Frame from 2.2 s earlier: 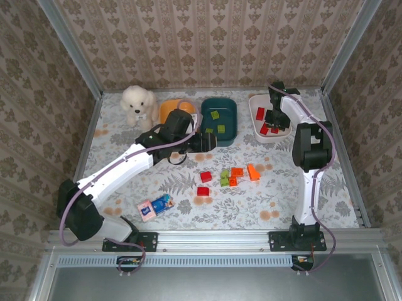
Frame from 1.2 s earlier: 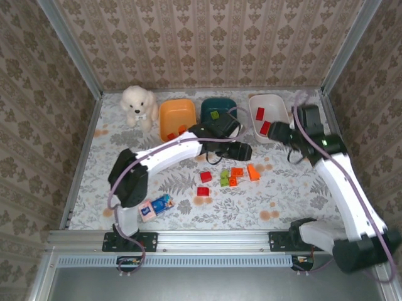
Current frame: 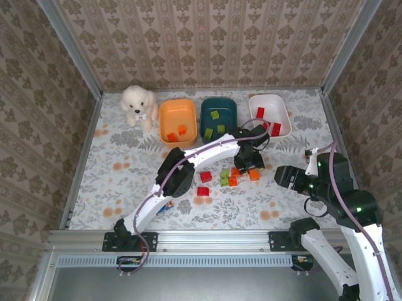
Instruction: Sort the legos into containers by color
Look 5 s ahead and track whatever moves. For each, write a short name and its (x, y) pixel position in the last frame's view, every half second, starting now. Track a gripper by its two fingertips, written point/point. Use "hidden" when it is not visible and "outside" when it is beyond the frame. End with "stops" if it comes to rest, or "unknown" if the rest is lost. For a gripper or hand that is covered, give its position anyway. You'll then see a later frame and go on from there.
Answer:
orange sloped lego: (253, 172) (256, 172) (224, 122) (181, 113) (184, 121) (188, 131) stops
small orange lego: (182, 130) (182, 130) (182, 130) (182, 130) (182, 130) (183, 138) stops
robot's left gripper: (248, 173)/(258, 170) (252, 171)/(257, 170) (221, 121)/(226, 119) (177, 110)/(181, 109) (180, 119)/(184, 118) (180, 127)/(191, 123) (159, 115)/(176, 108) (145, 167)/(161, 160) (148, 169)/(163, 161) (164, 163)/(179, 158) (188, 147)/(203, 145)
robot's right gripper: (277, 172)/(295, 178) (276, 171)/(294, 177) (270, 165)/(286, 169) (247, 162)/(263, 164) (246, 161)/(262, 163) (239, 161)/(256, 162) (208, 168)/(227, 162) (198, 176)/(215, 170) (201, 180)/(211, 176) (222, 142)/(230, 142) (266, 105)/(274, 109)

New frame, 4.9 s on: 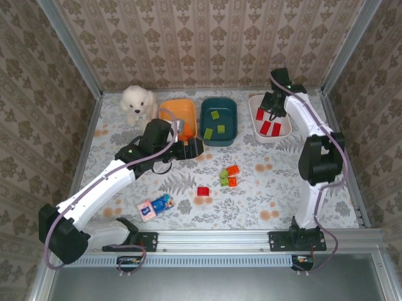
orange rectangular lego: (232, 170) (232, 170) (232, 170) (232, 170) (232, 170) (232, 170) (232, 171) (228, 154) (203, 133) (173, 121) (178, 126)
robot's left gripper: (186, 149)/(202, 147) (194, 142)/(211, 141) (204, 148)/(219, 149) (214, 163)/(226, 167) (220, 167)/(230, 172) (229, 162)/(241, 171) (228, 167)/(237, 174) (231, 160)/(236, 165) (188, 111)/(195, 111) (171, 121)/(177, 120) (174, 126)/(182, 125)
robot's right gripper: (265, 108)/(273, 111) (267, 108)/(274, 113) (264, 105)/(276, 112) (256, 113)/(267, 119) (263, 158)/(274, 163) (265, 161)/(276, 166) (267, 162)/(278, 167) (265, 162)/(276, 167) (242, 157)/(253, 159) (210, 143)/(224, 141) (209, 138)/(223, 136)

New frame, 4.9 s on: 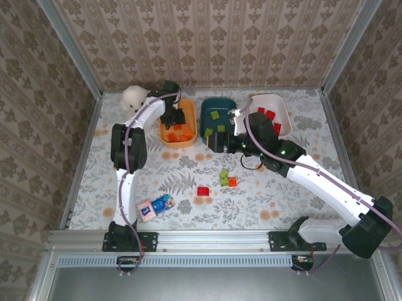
red rectangular lego: (203, 191) (203, 191) (203, 191) (203, 191) hidden hidden hidden (259, 119) (258, 122) stops
robot's left gripper: (174, 125)/(181, 124) (171, 123)/(183, 121) (155, 145)/(169, 137) (141, 165)/(154, 155) (139, 167)/(152, 157) (150, 164)/(163, 155) (190, 144)/(204, 140) (193, 142)/(207, 139) (193, 142)/(207, 139) (197, 146)/(212, 144) (217, 166)/(230, 170)
robot's right gripper: (208, 139)/(222, 136) (206, 143)/(221, 139) (197, 192)/(204, 176) (198, 198)/(203, 181) (202, 194)/(205, 185) (212, 159)/(217, 154) (260, 111)/(266, 113) (257, 117)/(262, 118) (256, 119)/(265, 122) (259, 112)/(269, 116) (244, 153)/(257, 152)

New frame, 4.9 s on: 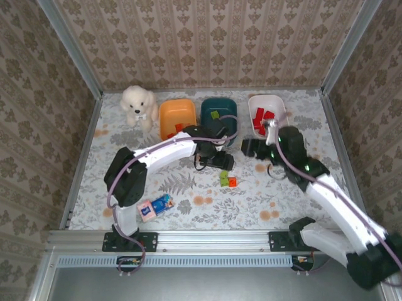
small green lego: (224, 174) (224, 174) (223, 174) hidden (227, 121) (228, 124) stops
robot's left gripper: (213, 165)/(228, 168) (219, 170)/(229, 175) (222, 172)/(226, 175) (218, 133)/(223, 134) (225, 116)/(230, 116) (223, 121)/(232, 120) (202, 126)/(213, 123) (170, 160)/(182, 156) (171, 170)/(183, 166) stops
robot's right gripper: (243, 141)/(255, 141) (255, 168)/(268, 166) (252, 168)/(264, 167) (250, 162)/(263, 161) (247, 156)/(260, 155) (250, 157)/(263, 156) (238, 167)/(252, 163) (223, 171)/(237, 167) (219, 174)/(234, 170) (214, 181)/(229, 177) (214, 185)/(226, 182)

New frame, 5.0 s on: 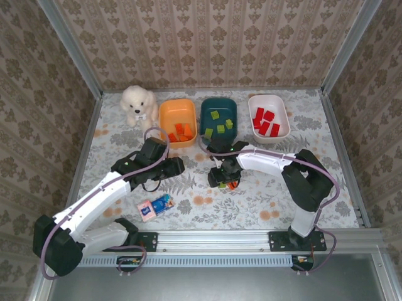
green square lego: (222, 184) (221, 184) hidden hidden hidden (211, 123) (211, 123) (211, 123) (211, 123) hidden (211, 123)
robot's left gripper: (169, 170)/(181, 167) (169, 171)/(181, 168) (170, 171)/(182, 167) (179, 163)/(191, 161) (181, 161)/(193, 159) (186, 163)/(198, 162) (209, 172)/(223, 177) (225, 181)/(240, 190) (227, 181)/(236, 188) (225, 172)/(231, 176) (182, 122)/(189, 122)
robot's right gripper: (214, 184)/(226, 181) (216, 187)/(225, 183) (217, 178)/(224, 175) (223, 121)/(230, 121) (210, 116)/(216, 117) (206, 118)/(217, 120) (229, 115)/(243, 117) (272, 155)/(289, 157) (276, 164)/(292, 167) (272, 165)/(288, 168) (239, 160)/(253, 163)

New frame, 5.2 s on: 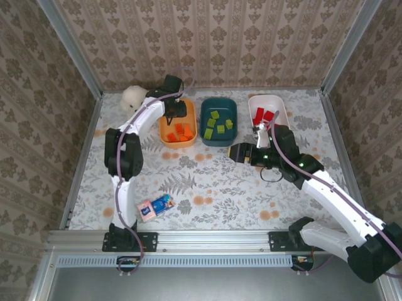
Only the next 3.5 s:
robot's left gripper: (175, 114)/(182, 113) (177, 115)/(184, 114) (176, 118)/(188, 115) (146, 107)/(167, 98) (105, 163)/(130, 158) (112, 161)/(134, 158) (118, 149)/(140, 146) (118, 146)/(139, 144)
robot's right gripper: (228, 152)/(241, 154) (219, 141)/(232, 142) (219, 137)/(233, 138) (239, 120)/(263, 121) (271, 152)/(296, 154) (272, 144)/(294, 144) (272, 139)/(294, 140) (272, 138)/(294, 139)

